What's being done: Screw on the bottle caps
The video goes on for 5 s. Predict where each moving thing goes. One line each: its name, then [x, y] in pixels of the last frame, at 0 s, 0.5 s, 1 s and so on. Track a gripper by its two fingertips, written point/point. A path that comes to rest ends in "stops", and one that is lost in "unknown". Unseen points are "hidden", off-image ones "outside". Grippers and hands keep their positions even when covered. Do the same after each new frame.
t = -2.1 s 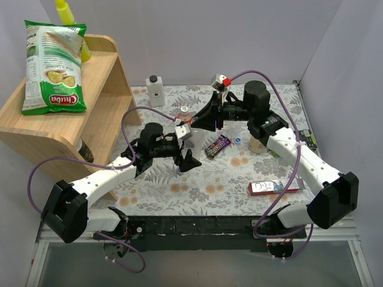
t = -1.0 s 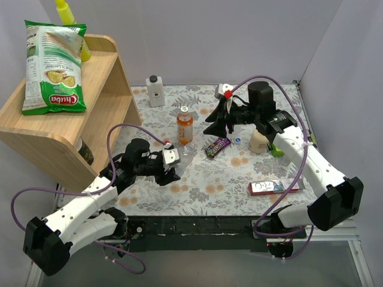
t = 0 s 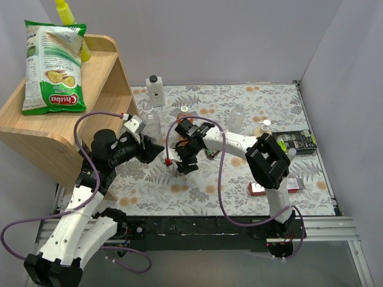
clear plastic bottle: [151, 123] [152, 124] [152, 124] [151, 124] [154, 125] [161, 129] [180, 162] [185, 172] stops
blue bottle cap: hidden hidden hidden hidden hidden hidden [210, 143] [200, 151] hidden hidden hidden
robot's left gripper: [156, 140]/[163, 146] [157, 141]/[164, 147] [157, 141]/[164, 147] [157, 141]/[164, 147] [157, 141]/[164, 147] [163, 143]/[169, 149] [176, 170]/[177, 179] [183, 174]/[182, 184] [186, 176]/[185, 187] [186, 175]/[186, 185] [187, 173]/[187, 183]
robot's right gripper: [185, 174]/[178, 162] [184, 174]/[178, 165] [184, 175]/[179, 168] [182, 175]/[178, 168] [182, 175]/[179, 170] [195, 176]/[193, 170] [208, 149]/[207, 142] [200, 157]/[196, 150] [197, 166]/[192, 159] stops

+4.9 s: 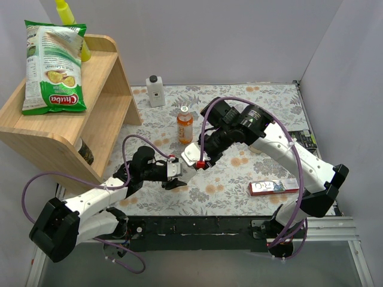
clear plastic bottle: [186, 172] [182, 164] [179, 159] [180, 159] [185, 166] [179, 161] [169, 158] stops
orange drink bottle: [185, 126] [185, 126] hidden hidden [185, 126] [185, 126] [185, 126] [184, 125] [183, 122] [181, 119] [179, 118]
robot's left gripper: [187, 173]/[187, 183] [182, 167]/[185, 177] [177, 162]/[182, 170] [177, 166]/[182, 173] [183, 176]/[185, 185] [176, 169]/[180, 178] [167, 166]/[172, 175] stops
robot's right gripper: [196, 167]/[191, 160] [188, 158]/[185, 151] [181, 148]/[183, 142] [180, 147]/[185, 133] [197, 154]/[195, 133] [205, 157]/[205, 148] [202, 159]/[200, 151] [202, 150]/[203, 140] [199, 150]/[200, 142] [200, 150]/[200, 145] [201, 146]/[202, 142]

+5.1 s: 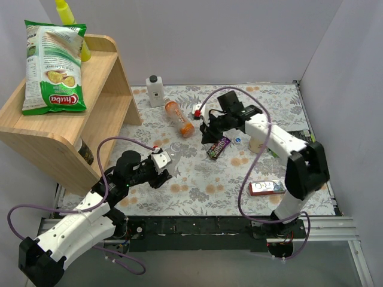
clear plastic bottle: [171, 158] [180, 167] [183, 172] [183, 171] [180, 170] [179, 170] [178, 167] [177, 163] [177, 159] stops
blue bottle cap: hidden [205, 140] [198, 160] [195, 161] [192, 161] [190, 161] hidden [186, 154] hidden hidden hidden
orange drink bottle: [179, 118] [169, 129] [156, 137] stops
robot's left gripper: [167, 167]/[172, 175] [174, 174]/[176, 184] [177, 174]/[178, 184] [177, 173]/[178, 184] [177, 170]/[179, 181] [177, 167]/[179, 177] [176, 165]/[179, 175] [173, 162]/[177, 171] [171, 164]/[177, 171] [172, 166]/[179, 173] [176, 169]/[182, 176]
robot's right gripper: [202, 142]/[202, 137] [201, 146]/[199, 139] [197, 165]/[193, 158] [193, 167]/[190, 161] [191, 165]/[187, 159] [189, 166]/[185, 160] [189, 163]/[185, 157] [180, 153]/[179, 148] [180, 147]/[182, 143] [178, 143]/[181, 139] [178, 141]/[182, 137]

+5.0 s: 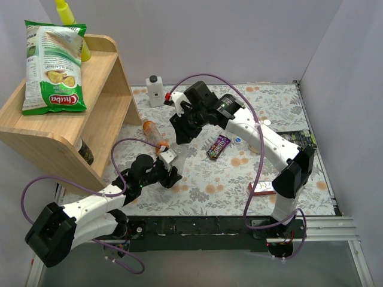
clear plastic bottle: [178, 157] [183, 158] [184, 163] [186, 170] [186, 172] [186, 172] [187, 172] [187, 171] stops
blue bottle cap: hidden [186, 141] [191, 148] [196, 159] [197, 162] [197, 162] [197, 162] [196, 160] stops
robot's left gripper: [176, 169]/[182, 176] [181, 165]/[186, 173] [182, 170]/[186, 179] [182, 175]/[184, 185] [183, 174]/[184, 184] stops
robot's right gripper: [178, 142]/[182, 136] [176, 136]/[183, 121] [195, 146]/[193, 127] [205, 169]/[195, 153] [202, 168]/[194, 157] [199, 167]/[193, 159] [200, 168]/[194, 160] [199, 166]/[192, 157] [198, 167]/[191, 157] [196, 164]/[192, 159] [193, 162]/[191, 156]

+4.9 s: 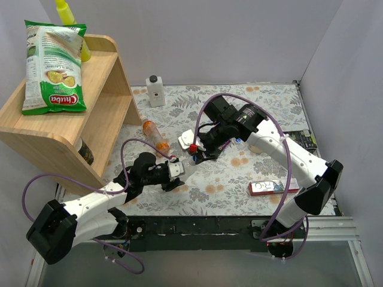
clear plastic bottle: [186, 170] [181, 161] [183, 160] [186, 169] [186, 171] [185, 171] [183, 163] [183, 158] [188, 174] stops
blue bottle cap: [195, 158] hidden [190, 146] [196, 159] [197, 163] [197, 163] hidden hidden [200, 166] hidden hidden
robot's left gripper: [183, 173]/[185, 182] [175, 166]/[180, 174] [174, 167]/[178, 175] [178, 173]/[180, 182] [180, 173]/[182, 182] [180, 173]/[182, 183] [173, 167]/[177, 176] [171, 163]/[176, 171] [178, 178]/[179, 188] [181, 182]/[181, 192] [181, 182]/[181, 192]
robot's right gripper: [194, 163]/[191, 157] [186, 149]/[187, 144] [189, 128]/[193, 119] [203, 158]/[198, 144] [201, 171]/[193, 160] [198, 167]/[194, 161] [192, 156]/[192, 151] [190, 146]/[196, 137] [211, 178]/[203, 157] [202, 176]/[194, 163] [201, 175]/[197, 168]

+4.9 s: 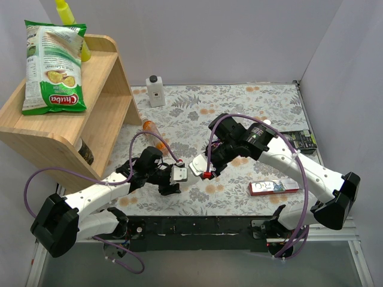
clear plastic bottle: [190, 176] [189, 173] [188, 170] [188, 174] [188, 173] [184, 161] [186, 169] [187, 177] [187, 176] [184, 159] [184, 161]
blue bottle cap: hidden hidden [199, 161] hidden hidden hidden [198, 164] hidden [196, 167] hidden [187, 147]
robot's left gripper: [181, 182]/[181, 192] [174, 173]/[177, 181] [175, 170]/[178, 179] [180, 183]/[180, 193] [181, 182]/[181, 192] [176, 170]/[179, 179] [178, 171]/[181, 180] [179, 182]/[179, 192] [179, 182]/[179, 192] [176, 171]/[180, 179] [183, 167]/[186, 177]
robot's right gripper: [201, 175]/[197, 168] [194, 159]/[194, 154] [194, 140]/[195, 129] [206, 179]/[197, 161] [199, 177]/[194, 170] [192, 157]/[193, 152] [196, 148]/[195, 133] [203, 180]/[193, 166] [197, 172]/[194, 167] [190, 153]/[192, 147] [200, 149]/[196, 134]

